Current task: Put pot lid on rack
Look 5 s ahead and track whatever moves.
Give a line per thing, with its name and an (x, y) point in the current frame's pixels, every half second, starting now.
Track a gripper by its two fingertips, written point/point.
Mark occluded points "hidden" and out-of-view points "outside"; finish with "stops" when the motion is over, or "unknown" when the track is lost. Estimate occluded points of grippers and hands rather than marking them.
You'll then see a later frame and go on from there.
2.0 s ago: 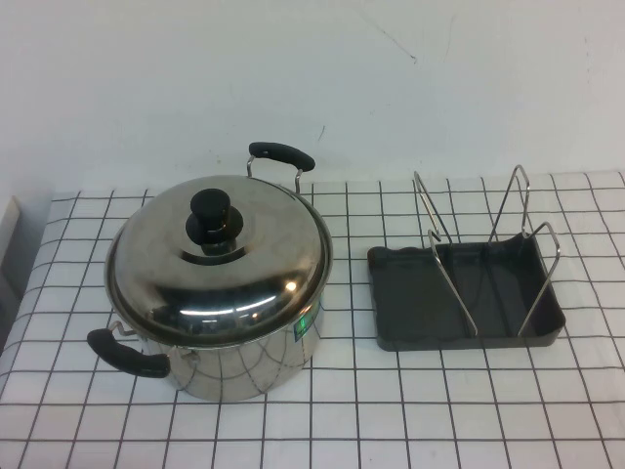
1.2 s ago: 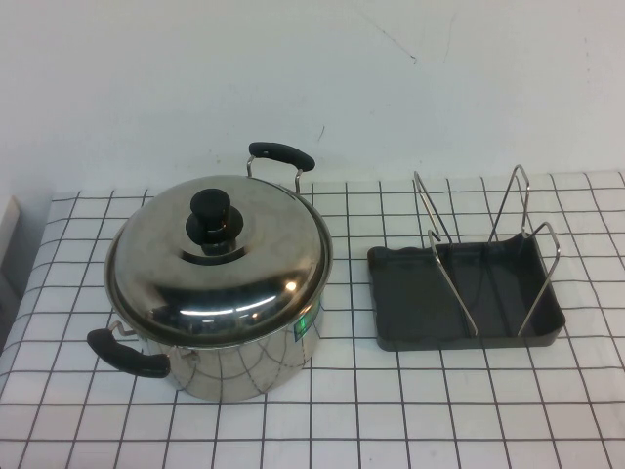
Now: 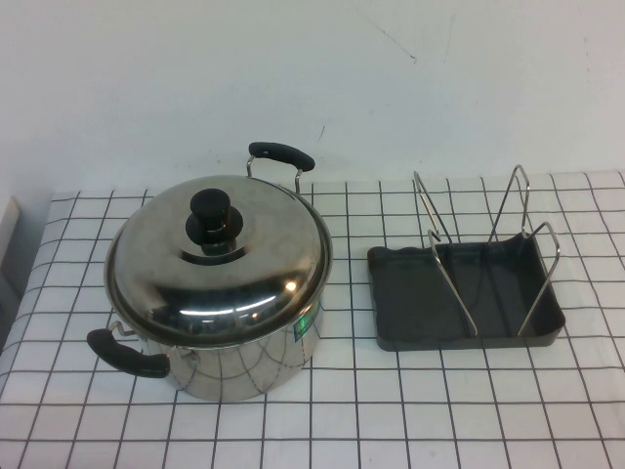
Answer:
steel pot lid with black knob: (219, 258) (219, 258) (219, 258) (219, 258) (219, 258) (219, 258) (219, 258) (219, 258) (218, 237) (334, 184) (405, 161)
robot's left gripper: outside outside outside outside outside (9, 306)/(9, 306) (151, 175)/(213, 195) (193, 184)/(245, 201) (207, 174)/(236, 181) (280, 60)/(308, 73) (469, 58)/(502, 76)

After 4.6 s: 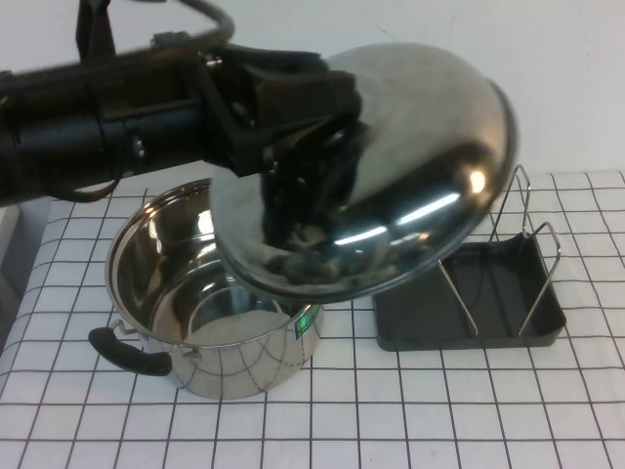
steel pot lid with black knob: (363, 172) (415, 159) (467, 145) (515, 143) (550, 183) (589, 207) (609, 197) (596, 160) (539, 161) (474, 193) (476, 221)
robot's left gripper: (313, 52)/(339, 64) (506, 70)/(545, 90) outside outside outside outside (565, 150)/(611, 207) (335, 220)/(336, 221) (252, 361)/(252, 361) (257, 376)/(257, 377) (265, 373)/(265, 373)
robot's right gripper: outside outside outside outside outside outside outside outside (473, 126)/(482, 124) (437, 188)/(446, 186) (419, 203)/(459, 189)

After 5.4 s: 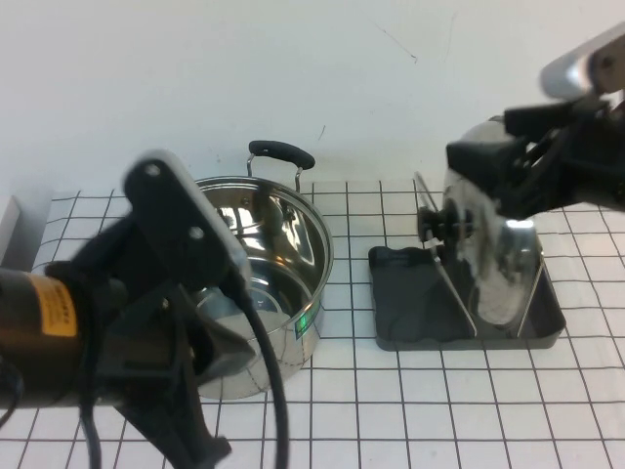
robot's left gripper: (251, 344)/(251, 344) (100, 305)/(100, 305) (84, 378)/(84, 378) (99, 396)/(99, 396) (99, 395)/(99, 395) (1, 407)/(1, 408) outside outside stops
robot's right gripper: (454, 153)/(503, 122) (548, 226)/(561, 207) outside outside outside outside outside outside outside outside outside

